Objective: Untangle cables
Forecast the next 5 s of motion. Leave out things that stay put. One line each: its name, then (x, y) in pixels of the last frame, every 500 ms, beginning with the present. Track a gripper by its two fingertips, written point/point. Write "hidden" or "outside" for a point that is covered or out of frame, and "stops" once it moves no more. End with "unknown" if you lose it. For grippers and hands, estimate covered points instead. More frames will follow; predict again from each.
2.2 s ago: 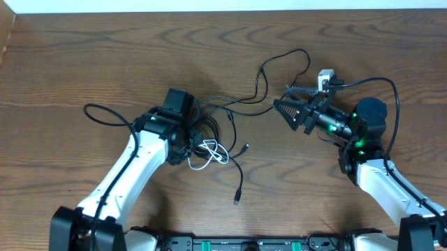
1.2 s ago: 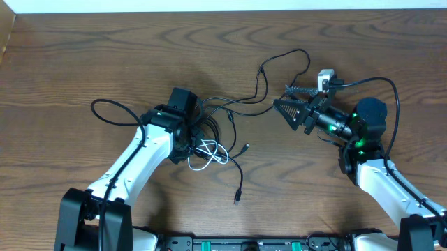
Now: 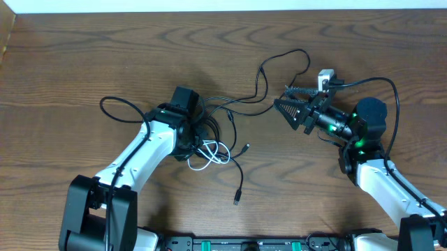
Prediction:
white cable: (212, 154) (216, 145) (220, 136) (223, 128) (223, 127) (223, 127) (223, 127) (223, 128) (230, 125) (245, 120) (251, 120)
long black cable: (249, 102) (255, 99) (261, 97) (266, 94) (266, 94) (266, 94) (266, 94) (266, 95) (271, 92) (280, 85) (284, 84)
short black cable: (221, 149) (226, 147) (230, 146) (234, 144) (234, 144) (234, 144) (234, 144) (235, 146) (241, 144) (254, 138) (261, 137)
robot's left gripper: (197, 146)/(198, 145) (214, 104)/(215, 104) (211, 93)/(212, 93) (216, 80)/(217, 80) (217, 77)/(218, 77) (218, 74)/(218, 74) (218, 74)/(219, 74) (217, 74)/(218, 74) (221, 82)/(222, 82) (220, 109)/(228, 105) (227, 118)/(242, 117)
robot's right gripper: (276, 101)/(285, 92) (276, 101)/(285, 93) (256, 118)/(267, 102) (243, 124)/(257, 107) (231, 132)/(242, 116) (236, 130)/(239, 126) (233, 136)/(242, 124) (237, 130)/(237, 130) (241, 118)/(241, 118) (257, 108)/(257, 108) (256, 110)/(256, 110)

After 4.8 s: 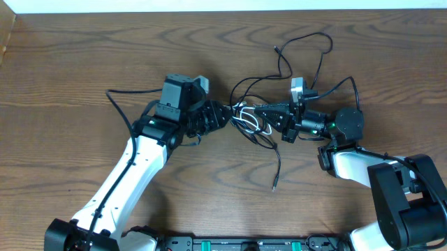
robot's left gripper: (224, 117)/(233, 114) (228, 116)/(247, 117) (222, 108)/(245, 110) (231, 109)/(257, 115) (220, 87)/(248, 91) (220, 78)/(251, 80) (215, 96)/(246, 101) (219, 99)/(247, 113) (236, 97)/(259, 117) (234, 82)/(258, 102) (225, 66)/(253, 81)

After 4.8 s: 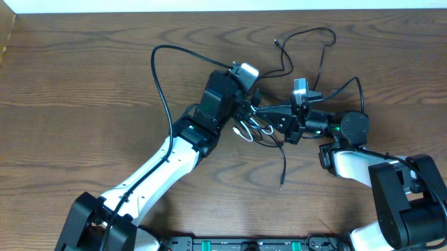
white cable: (252, 126) (244, 117) (230, 121) (226, 123) (232, 120) (240, 122) (247, 127) (252, 129) (257, 129) (261, 128) (262, 133)
long black cable: (287, 80) (285, 78) (268, 92) (264, 96) (270, 93) (273, 92) stops
short black cable: (266, 138) (257, 133) (239, 145) (234, 145) (241, 139) (251, 139) (260, 142) (268, 144) (271, 144) (275, 145) (276, 146)
robot's left gripper: (231, 72)/(257, 90) (220, 62)/(250, 76) (203, 49)/(240, 64) (210, 51)/(246, 67) (219, 46)/(253, 62) (219, 49)/(252, 65) (215, 79)/(240, 96) (222, 88)/(246, 108) (224, 81)/(249, 101) (216, 103)/(241, 120) (211, 116)/(238, 129)
robot's right gripper: (257, 112)/(257, 112) (256, 129)/(256, 105) (256, 132)/(256, 103) (256, 132)/(256, 103) (249, 138)/(248, 108) (238, 128)/(238, 128) (253, 114)/(253, 114) (255, 112)/(255, 112) (256, 112)/(256, 112) (272, 104)/(272, 104) (277, 102)/(285, 104)

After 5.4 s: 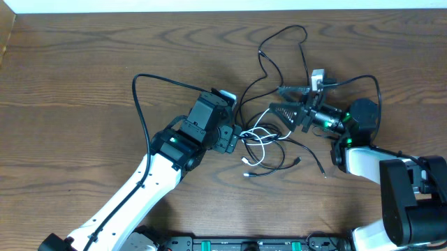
white cable: (262, 137) (258, 139) (257, 132) (256, 125) (254, 119) (274, 117) (273, 127) (272, 128) (273, 127) (270, 125) (264, 125)
long black cable: (275, 93) (275, 93) (276, 90) (278, 88) (280, 86) (290, 83) (287, 86) stops
short black cable: (277, 147) (276, 149) (272, 145) (269, 141) (265, 137) (280, 136) (281, 143) (281, 143) (281, 143) (280, 144) (277, 145)
robot's right gripper: (272, 103)/(280, 92) (251, 132)/(259, 117) (251, 143)/(257, 131) (253, 127)/(253, 127) (254, 112)/(254, 112) (281, 105)/(283, 104) (278, 111)/(285, 107) (264, 120)/(276, 112) (275, 110)/(287, 107) (277, 125)/(292, 118) (263, 127)/(279, 116)

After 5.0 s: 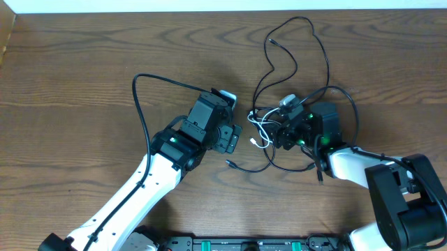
white cable: (264, 125) (265, 125) (268, 121) (273, 117) (274, 120) (272, 123) (271, 125) (270, 127) (270, 127) (269, 123) (276, 112)
short black cable: (277, 145) (277, 145) (278, 144) (281, 142) (281, 142) (281, 142) (281, 143) (281, 143) (281, 143) (281, 142) (286, 136)
robot's right gripper: (263, 127)/(279, 116) (271, 119)/(274, 117) (276, 111)/(276, 111) (285, 102)/(285, 102) (288, 112)/(288, 112) (286, 139)/(286, 139) (286, 130)/(304, 113) (275, 123)/(295, 102) (265, 118)/(284, 97) (275, 102)/(275, 102) (285, 98)/(285, 98)

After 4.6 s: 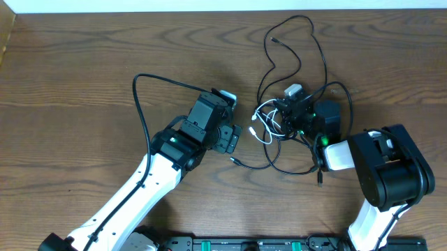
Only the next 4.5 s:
white cable: (269, 122) (278, 109) (292, 109) (304, 109) (316, 109) (312, 113) (307, 116) (305, 116) (304, 116) (301, 115)
long black cable: (286, 86) (294, 82) (300, 81) (305, 82) (310, 83) stops
short black cable: (281, 142) (288, 135) (291, 132) (300, 133) (309, 134) stops
robot's right gripper: (275, 102)/(275, 102) (293, 95)/(293, 95) (312, 91)/(312, 91) (341, 110)/(342, 110) (365, 96)/(365, 96) (332, 97)/(358, 97) (340, 106)/(374, 108) (327, 114)/(356, 113) (323, 113)/(352, 111) (316, 111)/(331, 109)

